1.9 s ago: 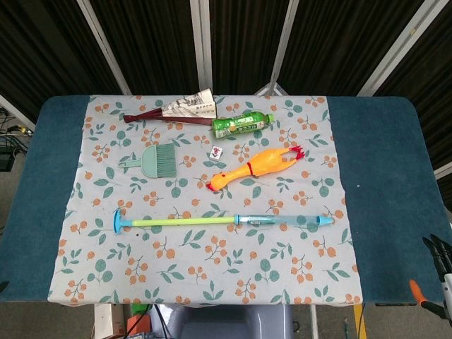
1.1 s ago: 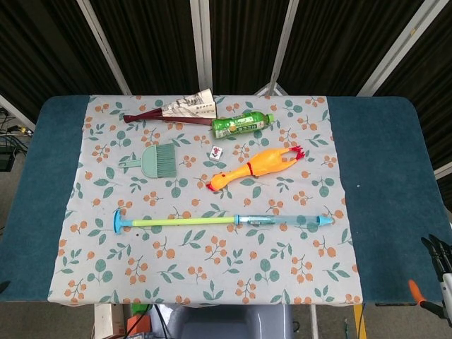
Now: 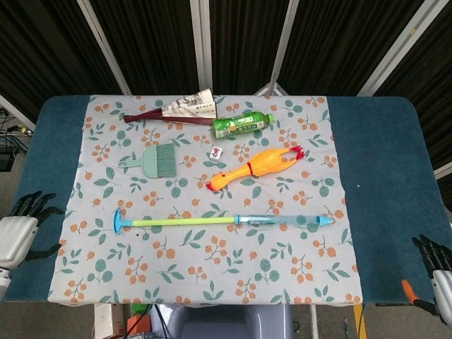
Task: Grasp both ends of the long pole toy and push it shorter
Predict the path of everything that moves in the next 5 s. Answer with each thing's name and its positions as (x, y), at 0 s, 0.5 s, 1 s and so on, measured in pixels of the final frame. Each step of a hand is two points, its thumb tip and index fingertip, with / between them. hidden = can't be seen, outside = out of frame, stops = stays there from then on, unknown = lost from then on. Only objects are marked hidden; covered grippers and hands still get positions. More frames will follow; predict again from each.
blue and green pole toy: (223, 221) (223, 221) (223, 221) (223, 221) (223, 221) (222, 221) (222, 221) (225, 222) (231, 226) stops
left robot hand: (60, 245)/(64, 213) (110, 233)/(116, 210) (128, 227)/(131, 213) (131, 228)/(133, 217) (130, 228)/(132, 218) (130, 228)/(131, 219) (129, 227)/(130, 219) (132, 227)/(133, 219) stops
right robot hand: (403, 280)/(412, 238) (403, 281)/(412, 238) (405, 282)/(414, 239) (405, 282)/(414, 239) (405, 282)/(414, 239) (405, 282)/(415, 239) (405, 282)/(415, 239) (402, 281)/(412, 238) (379, 265)/(385, 222) (347, 246)/(345, 206) (335, 241)/(332, 206)

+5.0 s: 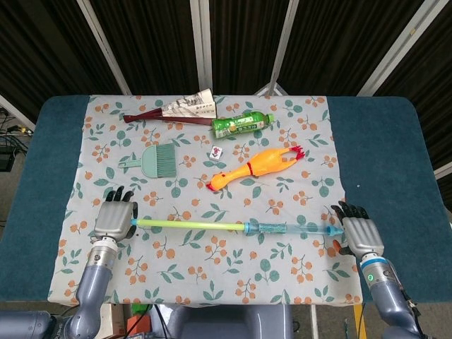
left robot hand: (134, 227)/(135, 218) (134, 227)/(135, 218) (133, 226)/(135, 217) (133, 227)/(135, 218) (132, 228)/(134, 219) (133, 228)/(135, 220) (139, 229)/(141, 221) (150, 230)/(151, 221) (158, 230)/(159, 221) (162, 229)/(164, 220) (167, 230)/(168, 221)
right robot hand: (335, 241)/(332, 206) (334, 239)/(331, 213) (333, 240)/(330, 220) (333, 241)/(332, 226) (335, 242)/(334, 231) (333, 239)/(332, 231) (329, 236)/(327, 227) (320, 234)/(318, 224) (308, 231)/(306, 221) (295, 229)/(293, 220) (289, 231)/(287, 222)

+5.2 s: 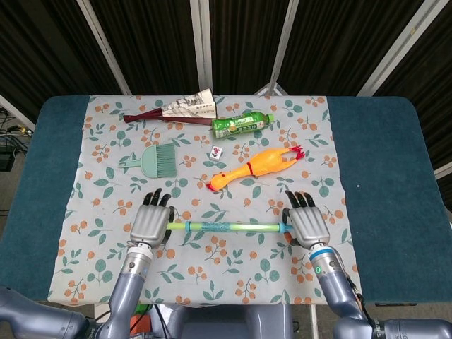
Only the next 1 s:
left robot hand: (169, 231)/(170, 222) (171, 235)/(174, 215) (163, 238)/(168, 201)
right robot hand: (287, 232)/(285, 223) (288, 232)/(283, 215) (301, 231)/(297, 197)

